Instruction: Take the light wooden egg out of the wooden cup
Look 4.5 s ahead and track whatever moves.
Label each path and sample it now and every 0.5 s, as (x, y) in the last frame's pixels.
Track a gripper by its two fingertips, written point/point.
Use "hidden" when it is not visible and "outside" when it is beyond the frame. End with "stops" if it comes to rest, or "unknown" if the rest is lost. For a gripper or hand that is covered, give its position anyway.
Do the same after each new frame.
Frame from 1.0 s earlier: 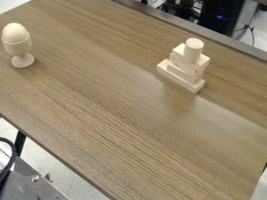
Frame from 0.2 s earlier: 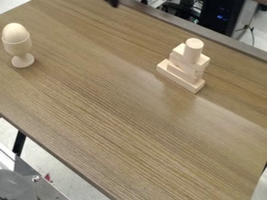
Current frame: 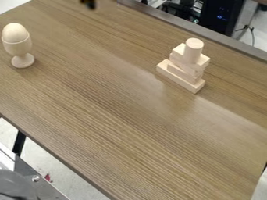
light wooden egg: (16, 36) (16, 36) (16, 36) (16, 36) (16, 35) (21, 22) (46, 4) (85, 18) (117, 46) (118, 56)
black robot gripper: (92, 9)/(118, 0) (51, 16)/(80, 1) (25, 26)/(53, 10) (17, 34)/(42, 21) (8, 43)/(31, 32) (13, 29)/(36, 18) (37, 10)/(60, 2) (75, 24)/(99, 18) (107, 56)/(132, 49) (107, 64)/(132, 58)

